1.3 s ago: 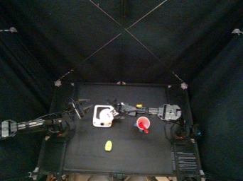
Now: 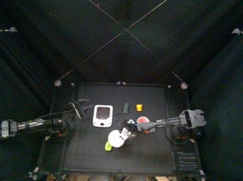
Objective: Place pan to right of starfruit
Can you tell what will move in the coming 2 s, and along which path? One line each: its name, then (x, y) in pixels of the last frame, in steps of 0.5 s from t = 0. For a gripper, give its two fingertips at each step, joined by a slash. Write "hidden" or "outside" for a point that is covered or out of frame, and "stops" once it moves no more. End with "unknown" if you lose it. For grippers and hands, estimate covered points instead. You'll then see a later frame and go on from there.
white pan: (117, 138) (126, 145) (130, 147) (131, 147) (132, 147)
robot's right gripper: (119, 131)/(119, 131) (128, 140)/(128, 139) (131, 141)/(131, 140) (131, 141)/(132, 140) (132, 142)/(134, 137)

